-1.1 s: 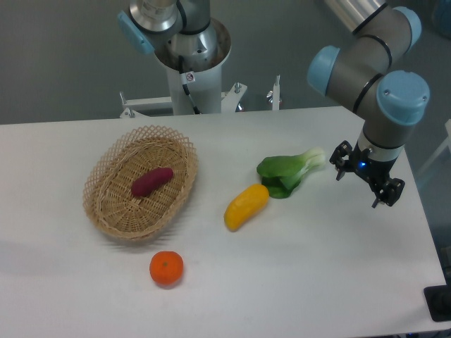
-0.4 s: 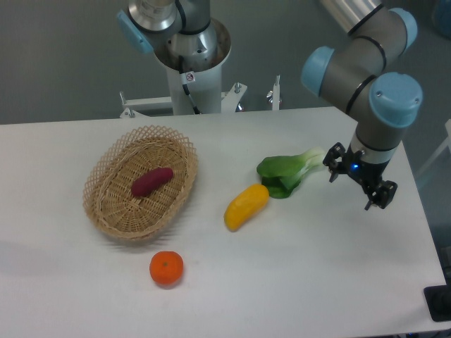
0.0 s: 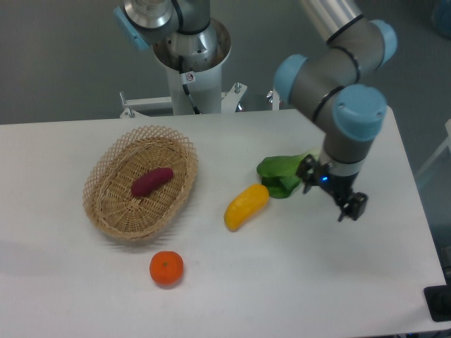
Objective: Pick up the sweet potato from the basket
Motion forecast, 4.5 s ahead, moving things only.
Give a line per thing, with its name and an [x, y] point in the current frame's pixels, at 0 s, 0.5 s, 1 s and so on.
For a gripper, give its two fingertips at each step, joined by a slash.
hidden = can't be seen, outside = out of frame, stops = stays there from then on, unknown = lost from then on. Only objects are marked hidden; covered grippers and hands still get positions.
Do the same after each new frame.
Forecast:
purple sweet potato: [151, 182] [151, 182] [151, 182] [151, 182] [151, 182] [151, 182] [159, 188] [200, 200] [262, 198] [304, 192]
gripper: [340, 217]/[308, 191] [272, 211]/[239, 189] [202, 188]/[172, 165] [160, 179]/[132, 158] [157, 191]/[131, 170] [152, 189]/[135, 176] [144, 193]/[144, 193] [196, 208]/[195, 208] [266, 200]/[265, 199] [322, 194]/[321, 193]

